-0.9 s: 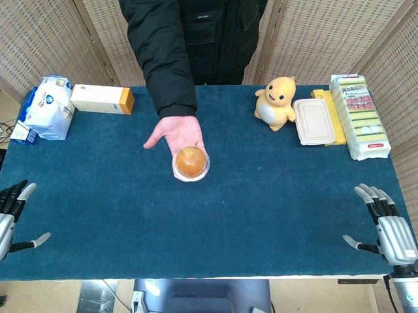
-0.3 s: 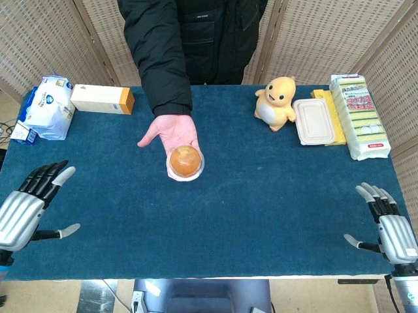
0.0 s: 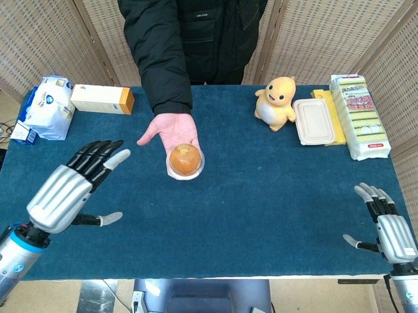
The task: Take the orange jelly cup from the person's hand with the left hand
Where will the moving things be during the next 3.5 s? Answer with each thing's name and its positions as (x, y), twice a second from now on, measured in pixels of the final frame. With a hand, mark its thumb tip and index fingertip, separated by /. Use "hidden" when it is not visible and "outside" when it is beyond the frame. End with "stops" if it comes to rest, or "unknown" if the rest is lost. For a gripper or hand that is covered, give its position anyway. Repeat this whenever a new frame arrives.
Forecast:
orange jelly cup: (185, 160) (177, 156) (178, 150) (179, 146) (181, 150) (166, 159) (131, 176) (127, 178)
left robot hand: (122, 214)/(129, 151) (165, 189)/(179, 128) (178, 175)/(188, 122) (181, 168)/(187, 122) (182, 172)/(189, 126) (167, 181)/(176, 136) (133, 194)/(138, 158) (130, 193)/(134, 162)
person's hand: (138, 143)/(172, 176) (132, 136)/(164, 172) (129, 133)/(166, 168) (128, 131)/(167, 164) (129, 132)/(170, 164) (133, 132)/(181, 164) (132, 129)/(180, 165) (131, 132)/(176, 164)

